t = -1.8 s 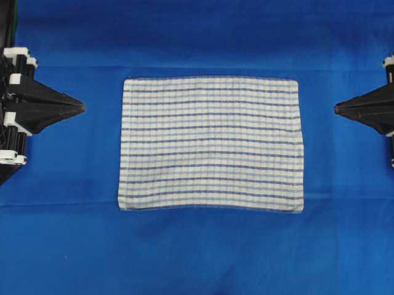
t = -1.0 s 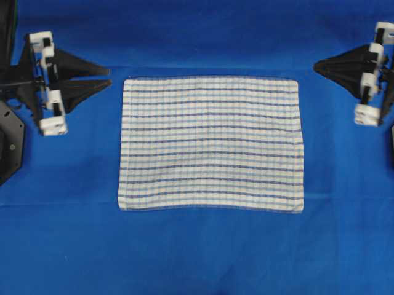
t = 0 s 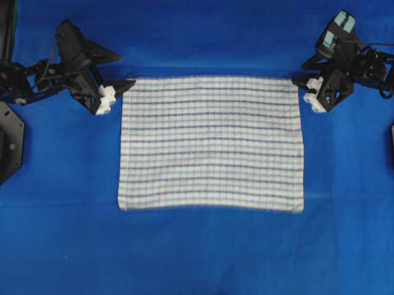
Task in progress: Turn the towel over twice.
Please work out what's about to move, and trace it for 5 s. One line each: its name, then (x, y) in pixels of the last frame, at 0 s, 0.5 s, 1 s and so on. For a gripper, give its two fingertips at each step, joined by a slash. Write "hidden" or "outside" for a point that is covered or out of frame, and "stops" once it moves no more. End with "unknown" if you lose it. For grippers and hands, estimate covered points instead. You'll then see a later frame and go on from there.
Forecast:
white towel with blue stripes: (211, 143) (211, 143) (211, 142) (215, 103) (217, 39) (218, 42) (219, 66) (219, 90) (216, 126) (216, 129) (216, 130)
robot's left gripper: (119, 55)/(135, 84) (122, 61)/(137, 87) (128, 78)/(130, 81) (123, 47)/(125, 50) outside outside (124, 36)/(126, 40) (137, 136)/(137, 140) (131, 185)/(131, 189) (131, 187)/(131, 191) (133, 172)/(130, 206)
robot's right gripper: (291, 88)/(307, 63) (289, 91)/(304, 67) (292, 83)/(298, 75) (303, 47)/(310, 38) outside outside (325, 38)/(332, 28) (311, 140)/(314, 130) (305, 190)/(307, 179) (305, 193)/(306, 182) (301, 206)/(304, 170)

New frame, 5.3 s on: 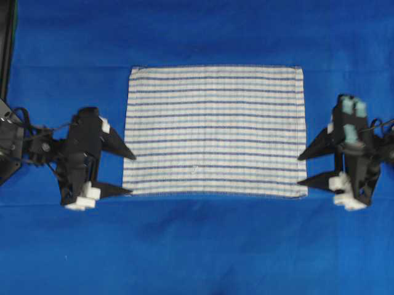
white towel with blue stripes: (215, 132) (215, 132) (215, 132) (215, 132) (215, 132) (215, 132) (215, 131) (215, 130) (216, 95) (218, 51) (218, 25)
robot's left gripper: (135, 157)/(130, 195) (118, 116)/(114, 157) (92, 108)/(88, 150) (98, 102)/(95, 145) (126, 60)/(137, 95) (128, 53)/(143, 81) (130, 61)/(140, 79) (135, 70)/(137, 74) (135, 45)/(137, 50) outside outside
robot's right gripper: (301, 191)/(301, 153) (329, 136)/(331, 92) (337, 129)/(340, 88) (332, 122)/(336, 81) (310, 82)/(327, 51) (291, 78)/(308, 52) (292, 80)/(306, 59) (296, 75)/(302, 67) (301, 49)/(308, 40) outside outside

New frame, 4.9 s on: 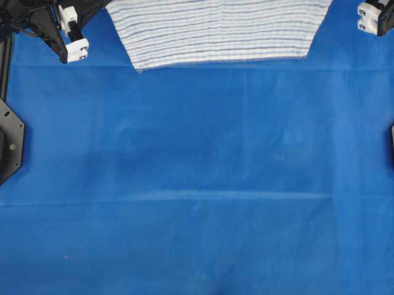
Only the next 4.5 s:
white towel with blue stripes: (219, 17) (218, 53) (217, 89) (211, 123) (209, 138) (209, 139) stops
robot's left gripper: outside (117, 2)/(119, 7) (128, 116)/(129, 121) (126, 184)/(126, 188) (125, 195)/(124, 199) (129, 182)/(124, 215) (126, 144)/(117, 185) (92, 91)/(90, 134) (86, 87)/(84, 131) (61, 89)/(61, 131)
robot's right gripper: outside outside (311, 122)/(316, 111) (299, 189)/(303, 178) (296, 200)/(299, 189) (287, 210)/(296, 175) (303, 163)/(309, 121) (343, 108)/(355, 62) (346, 102)/(359, 56) (364, 101)/(377, 60)

